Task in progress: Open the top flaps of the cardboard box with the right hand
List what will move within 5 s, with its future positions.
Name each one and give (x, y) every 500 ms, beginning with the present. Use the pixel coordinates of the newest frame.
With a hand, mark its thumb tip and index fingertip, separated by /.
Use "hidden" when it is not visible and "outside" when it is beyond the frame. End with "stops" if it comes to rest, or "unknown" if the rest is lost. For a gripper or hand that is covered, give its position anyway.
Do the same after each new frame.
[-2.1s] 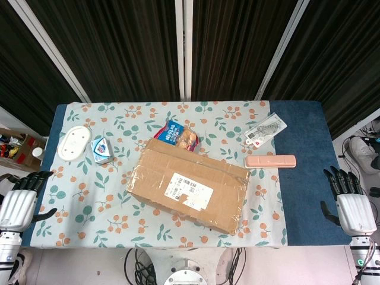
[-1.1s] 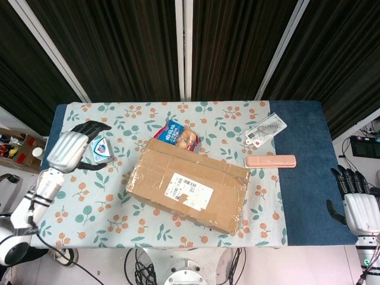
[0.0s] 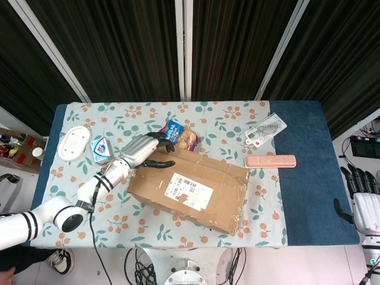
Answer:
brown cardboard box: (188, 186) (188, 186) (188, 186) (187, 186) (186, 196) (188, 190) (188, 190) (188, 190) (188, 190) (188, 189) (189, 186)
left robot hand: (175, 163)/(174, 151) (174, 163)/(173, 152) (164, 172)/(167, 153) (150, 186)/(157, 156) (117, 200)/(125, 166) (78, 189)/(74, 146) (50, 196)/(37, 158) (47, 200)/(33, 162) (48, 200)/(35, 162) stops
right robot hand: (335, 198)/(341, 167) (335, 198)/(340, 167) (333, 198)/(338, 167) (330, 198)/(334, 167) (318, 201)/(321, 168) (281, 201)/(277, 164) (234, 206)/(215, 170) (208, 211)/(184, 175) (201, 216)/(177, 181) (205, 211)/(183, 177) (211, 197)/(193, 162)

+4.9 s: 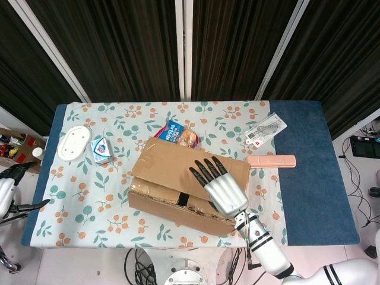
brown cardboard box: (189, 186) (190, 183) (191, 178) (191, 178) (191, 178) (191, 178) (189, 177) (185, 176) (181, 177) (180, 179) (183, 179)
left robot hand: (50, 200)/(37, 162) (51, 199)/(38, 161) (52, 199)/(39, 161) (52, 198)/(40, 160) (52, 198)/(40, 160) (48, 197)/(34, 160) (44, 198)/(30, 161) (37, 198)/(21, 161) (35, 198)/(19, 161) (36, 197)/(21, 160) (42, 197)/(27, 160)
right robot hand: (209, 201)/(190, 168) (223, 176)/(205, 135) (234, 143)/(221, 107) (230, 133)/(213, 103) (211, 163)/(187, 137) (185, 178)/(163, 156) (173, 166)/(147, 137) (131, 152)/(107, 122) (119, 152)/(97, 125) (114, 152)/(90, 125) (136, 152)/(120, 134)

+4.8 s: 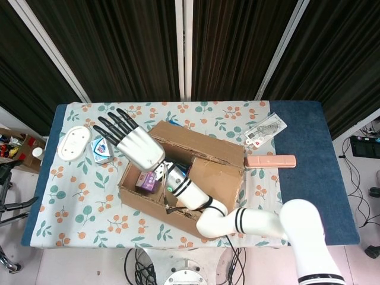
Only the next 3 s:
brown cardboard box: (183, 179) (183, 179) (183, 179) (184, 179) (186, 180) (187, 180) (198, 184)
left robot hand: (39, 197)/(23, 160) (48, 196)/(34, 159) (47, 195)/(34, 159) (49, 195)/(36, 158) (54, 195)/(42, 158) (60, 194)/(49, 157) (64, 194)/(55, 157)
right robot hand: (121, 152)/(94, 126) (159, 153)/(159, 145) (166, 170)/(166, 163) (175, 174)/(170, 161) (192, 179)/(186, 171) (230, 184)/(220, 175) (302, 191)/(287, 186)

